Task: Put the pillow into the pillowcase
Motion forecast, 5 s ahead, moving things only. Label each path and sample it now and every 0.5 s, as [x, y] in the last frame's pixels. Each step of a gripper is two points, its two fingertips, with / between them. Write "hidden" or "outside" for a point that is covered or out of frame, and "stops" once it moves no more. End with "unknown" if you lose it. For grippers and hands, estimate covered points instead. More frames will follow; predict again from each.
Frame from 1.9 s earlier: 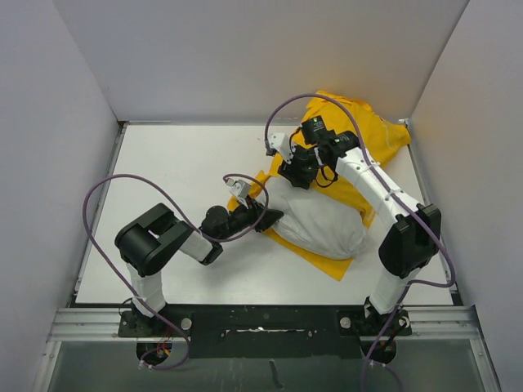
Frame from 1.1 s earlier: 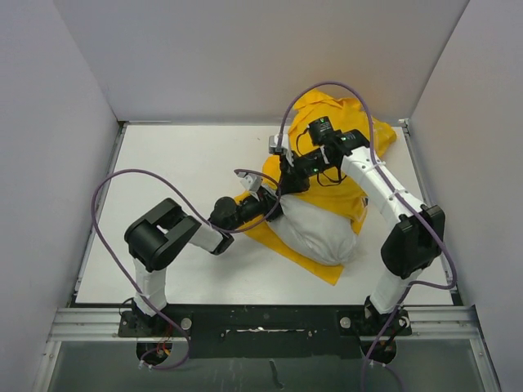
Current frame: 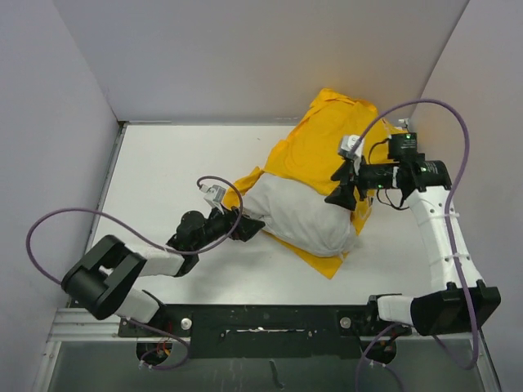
white pillow: [325, 174] [325, 174] [325, 174] [330, 168] [339, 171] [357, 181] [357, 185] [358, 182] [359, 179] [359, 176] [358, 173]
yellow pillowcase: [322, 178] [322, 178] [322, 178] [326, 174] [336, 177] [357, 184] [360, 187] stops
robot's left gripper: [250, 217]/[264, 222] [261, 242]/[273, 244] [294, 236]/[307, 236] [305, 216]/[306, 216] [297, 195]/[299, 195] [295, 187]/[297, 187] [274, 208]/[289, 213] [255, 236]/[268, 239] [259, 250]/[272, 247] [275, 243]/[291, 234] [269, 235]/[287, 223]
robot's right gripper: [324, 199]/[328, 180] [336, 201]/[342, 192] [334, 199]/[338, 192] [328, 197]/[328, 195] [311, 198]/[311, 196] [320, 210]/[321, 209] [329, 225]/[330, 205] [313, 247]/[296, 218] [311, 211]/[311, 210] [314, 189]/[315, 186] [316, 167]/[316, 165]

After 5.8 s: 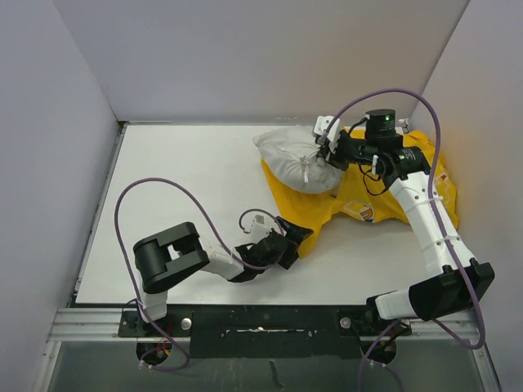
white pillow: [356, 169] [357, 174] [340, 184] [326, 190] [323, 191] [327, 189] [337, 188] [342, 188] [342, 189] [339, 186] [323, 167]
yellow pillowcase: [360, 184] [360, 184] [337, 191] [324, 193] [320, 193] [324, 193] [332, 195] [337, 196] [337, 197] [335, 195] [319, 182]
robot's left gripper: [299, 251]/[311, 231] [293, 216]/[294, 215] [266, 216]/[267, 217] [255, 240]/[255, 240] [261, 242]/[262, 242] [247, 238]/[248, 239] [258, 264]/[262, 267] [219, 220]/[241, 229] [227, 198]/[246, 202] [261, 205]/[262, 205] [258, 202]/[259, 202]
robot's right gripper: [315, 154]/[316, 152] [319, 169]/[320, 167] [320, 223]/[320, 221] [307, 231]/[302, 211] [272, 241]/[263, 214] [301, 181]/[301, 179] [299, 234]/[299, 231] [321, 248]/[314, 231] [286, 237]/[273, 206] [287, 229]/[284, 222] [317, 175]/[317, 172]

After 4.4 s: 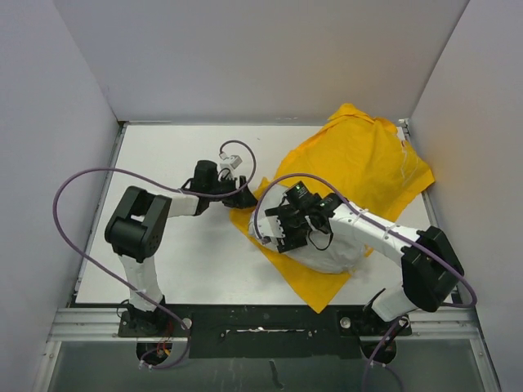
white pillow: [342, 189] [328, 172] [314, 160] [313, 168] [313, 172] [312, 174] [312, 174] [312, 174] [312, 174] [310, 172] [302, 166]
yellow pillowcase: [337, 197] [323, 185] [311, 176] [310, 179] [310, 182] [309, 183] [309, 183] [309, 183] [309, 183] [307, 182] [297, 180]
robot's left gripper: [249, 201]/[258, 203] [261, 201]/[262, 202] [254, 239]/[254, 239] [258, 241]/[258, 241] [252, 240]/[253, 240] [254, 245]/[254, 245] [253, 245]/[254, 246] [233, 233]/[250, 236] [249, 214]/[266, 219] [262, 217]/[263, 218] [253, 224]/[254, 224]
robot's right gripper: [287, 241]/[279, 221] [313, 191]/[313, 188] [303, 205]/[303, 198] [289, 226]/[280, 194] [310, 226]/[304, 195] [318, 196]/[319, 178] [324, 190]/[327, 172] [318, 222]/[320, 192] [317, 237]/[315, 206] [294, 239]/[292, 233] [278, 200]/[279, 194]

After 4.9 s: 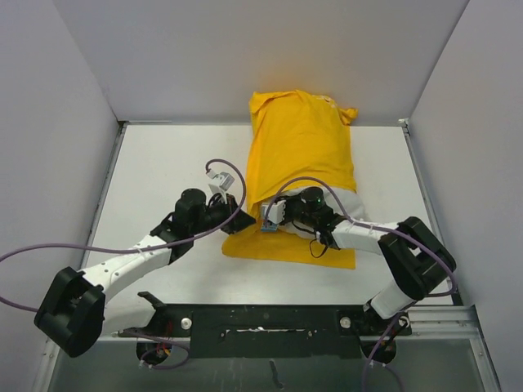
white pillow: [303, 163] [297, 175] [297, 176] [297, 176] [291, 172] [287, 171] [283, 170] [279, 168] [275, 164] [270, 166] [268, 167]
yellow pillowcase: [298, 180] [293, 184] [293, 184] [293, 184] [287, 184] [283, 183] [279, 182] [275, 179] [271, 174] [264, 176] [262, 177]
robot's left gripper: [255, 221]/[256, 221] [240, 232]/[244, 232] [238, 217]/[251, 225] [302, 201]/[309, 222] [302, 243]/[314, 260] [306, 242]/[323, 255] [297, 250]/[321, 255] [288, 233]/[315, 232] [277, 221]/[279, 221] [268, 223]/[270, 224] [264, 224]/[266, 224]
robot's right gripper: [280, 197]/[280, 193] [303, 229]/[294, 199] [347, 226]/[353, 196] [352, 223]/[359, 206] [313, 221]/[314, 220] [333, 209]/[337, 196] [324, 219]/[324, 217] [302, 224]/[303, 223] [314, 218]/[314, 214] [304, 221]/[310, 207] [286, 207]/[292, 194]

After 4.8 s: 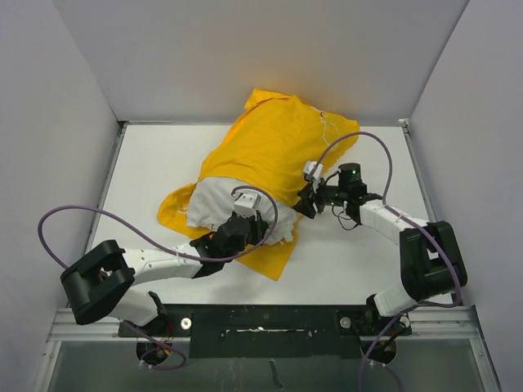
white pillow: [268, 167] [267, 167] [268, 164] [308, 170] [348, 192] [349, 194] [350, 194] [352, 194] [331, 189] [320, 177] [319, 174]
yellow pillowcase: [262, 177] [262, 177] [262, 176] [304, 175] [348, 195] [349, 196] [350, 197] [350, 196] [327, 192] [315, 182] [314, 179]
robot's left gripper: [265, 222]/[267, 223] [260, 221]/[262, 222] [255, 209]/[257, 209] [252, 193]/[254, 193] [245, 209]/[263, 213] [259, 214]/[267, 220] [255, 208]/[276, 225] [282, 213]/[283, 214] [307, 248]/[308, 250] [298, 225]/[299, 226] [301, 226]/[302, 227]
robot's right gripper: [292, 208]/[297, 195] [292, 202]/[293, 199] [292, 208]/[292, 207] [294, 218]/[294, 216] [308, 225]/[308, 223] [314, 230]/[314, 228] [321, 228]/[321, 226] [323, 209]/[323, 207] [312, 210]/[312, 208] [327, 225]/[328, 216] [314, 230]/[316, 216]

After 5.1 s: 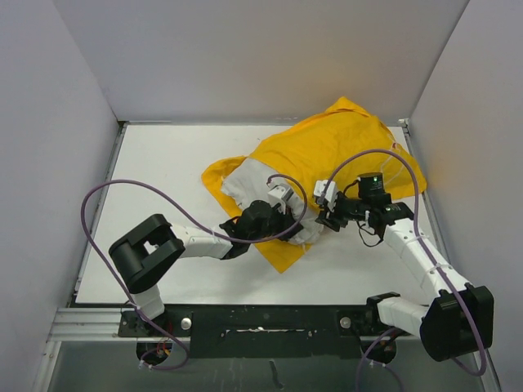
white pillow: [319, 174] [319, 174] [331, 175] [351, 184] [356, 189] [352, 194] [341, 194] [322, 185] [329, 179] [333, 180] [334, 184]
yellow pillowcase: [314, 179] [314, 179] [327, 181] [350, 188] [355, 191] [352, 196] [339, 198] [319, 189] [327, 184] [332, 184] [333, 186]
robot's left gripper: [301, 226]/[303, 227] [300, 224]/[301, 225] [294, 212]/[295, 212] [292, 211]/[304, 213] [268, 229]/[284, 238] [295, 223]/[299, 224] [300, 219]/[302, 220] [290, 226]/[292, 227] [295, 216]/[299, 216] [280, 230]/[297, 240] [255, 222]/[269, 230]
robot's right gripper: [316, 220]/[319, 208] [313, 214]/[314, 211] [315, 237]/[314, 235] [320, 222]/[320, 220] [318, 226]/[319, 224] [305, 219]/[305, 217] [286, 201]/[286, 199] [294, 229]/[294, 227] [302, 232]/[302, 230] [309, 231]/[309, 229] [311, 233]/[311, 231]

